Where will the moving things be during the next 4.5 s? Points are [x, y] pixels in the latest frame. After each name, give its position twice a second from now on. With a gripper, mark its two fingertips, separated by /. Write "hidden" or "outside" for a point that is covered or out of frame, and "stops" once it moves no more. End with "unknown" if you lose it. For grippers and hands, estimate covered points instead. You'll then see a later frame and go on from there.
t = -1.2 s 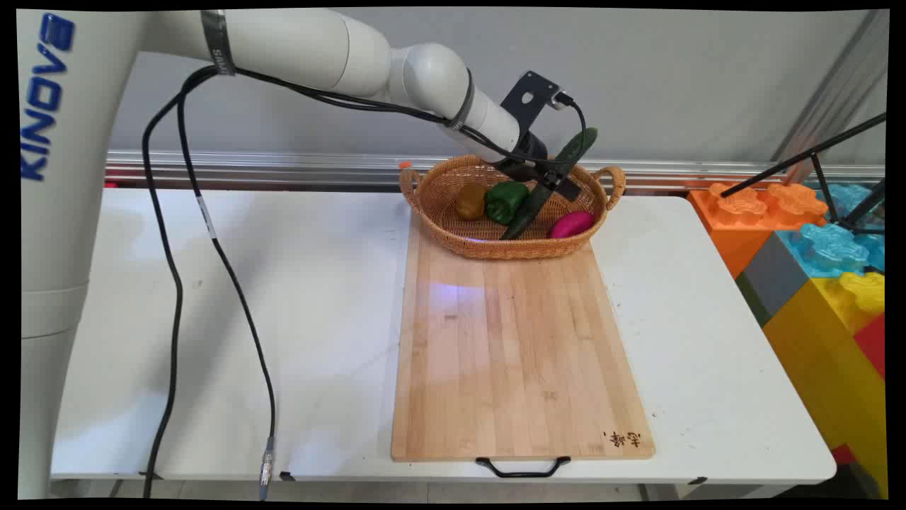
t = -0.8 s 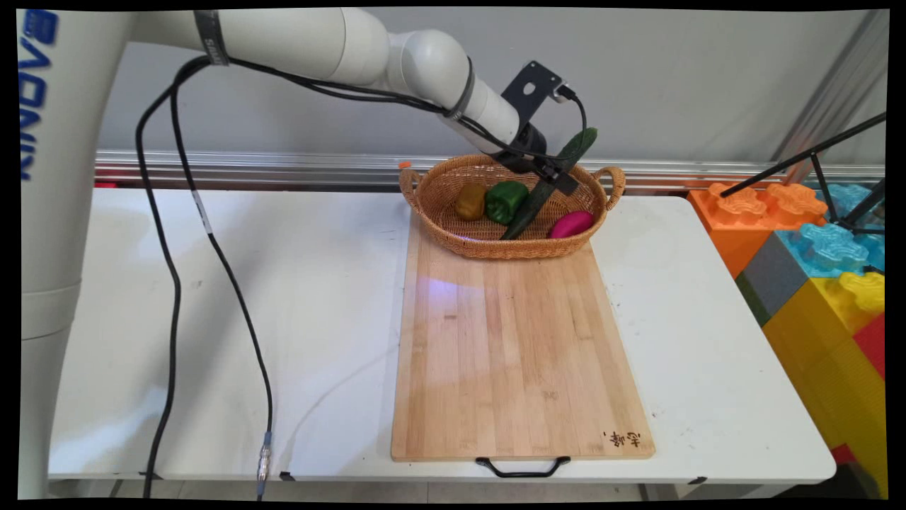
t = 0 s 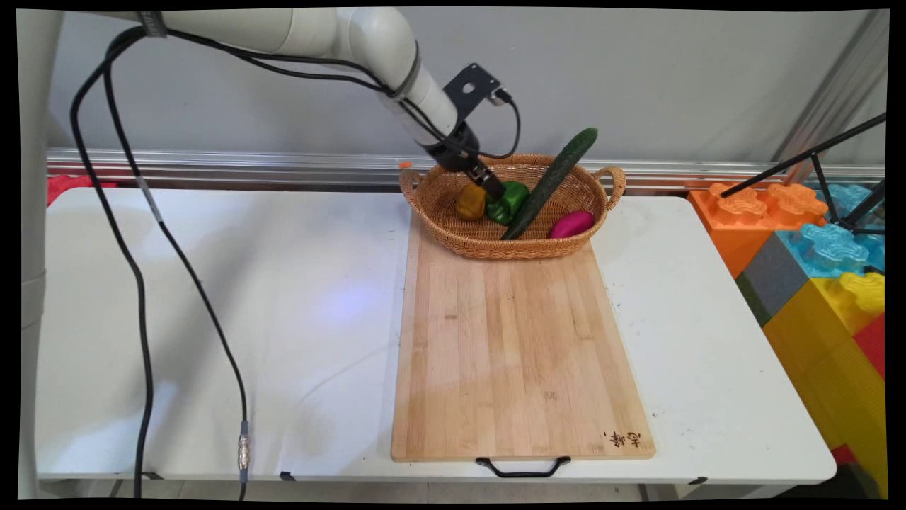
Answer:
yellow bell pepper: [471, 201] [471, 201] [473, 199] [478, 196] [487, 186] [502, 161] [523, 160] [542, 188] [542, 251] [529, 285]
black robot gripper: [500, 195]/[497, 174] [489, 210]/[489, 187] [487, 210]/[490, 187] [488, 208]/[492, 188] [495, 199]/[499, 182] [508, 178]/[512, 160] [527, 179]/[530, 159] [541, 207]/[544, 185] [534, 270]/[539, 246] [518, 305]/[524, 281]

